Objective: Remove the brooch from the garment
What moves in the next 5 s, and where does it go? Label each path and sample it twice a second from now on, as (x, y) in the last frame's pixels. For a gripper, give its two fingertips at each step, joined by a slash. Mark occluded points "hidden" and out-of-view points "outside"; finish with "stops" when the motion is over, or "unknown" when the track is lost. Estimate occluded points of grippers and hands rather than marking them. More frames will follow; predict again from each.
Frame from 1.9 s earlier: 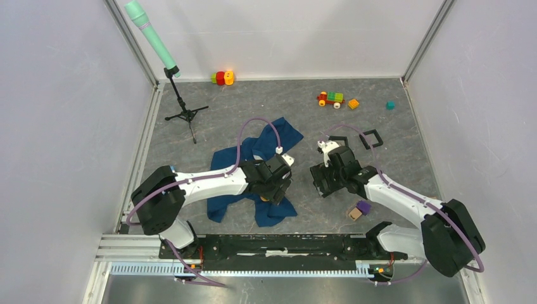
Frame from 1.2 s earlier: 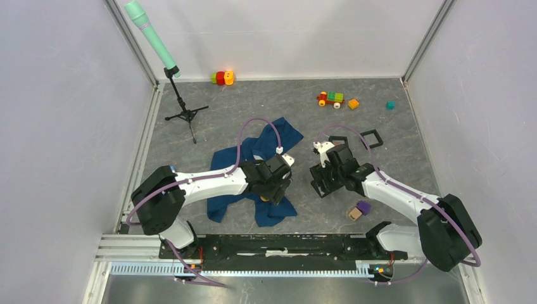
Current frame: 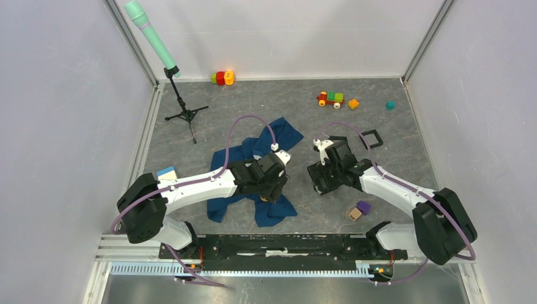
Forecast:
black square display box: (324, 184) (324, 184) (322, 184) (314, 184) (306, 183) stops
right gripper: (320, 191)/(313, 179) (320, 191)/(314, 179) (321, 191)/(315, 177) (314, 188)/(309, 175) (306, 185)/(302, 172) stops

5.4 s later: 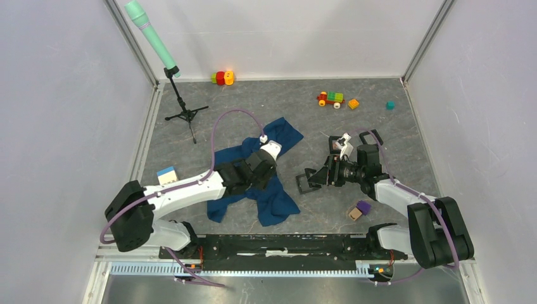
round orange brooch: hidden hidden (294, 185) (297, 184) (298, 182) (306, 173) hidden hidden (334, 169) stops
black square display box: (308, 183) (305, 184) (303, 184) (302, 184) (302, 182) (309, 173) (323, 170) (333, 168) stops
left gripper: (255, 186)/(263, 189) (274, 187)/(283, 189) (289, 186)/(298, 182) (292, 181)/(301, 178) (288, 173)/(299, 171) (277, 170)/(289, 166) (274, 170)/(287, 166) (268, 170)/(282, 165) (225, 159)/(249, 153) (179, 148)/(214, 143) (176, 149)/(211, 145)
right gripper: (310, 183)/(306, 170) (309, 184)/(306, 170) (309, 183)/(307, 170) (308, 182)/(308, 168) (308, 179)/(308, 166) (311, 171)/(310, 160) (322, 172)/(320, 160) (332, 168)/(331, 155) (348, 158)/(365, 152) (364, 153)/(403, 155) (365, 151)/(406, 154)

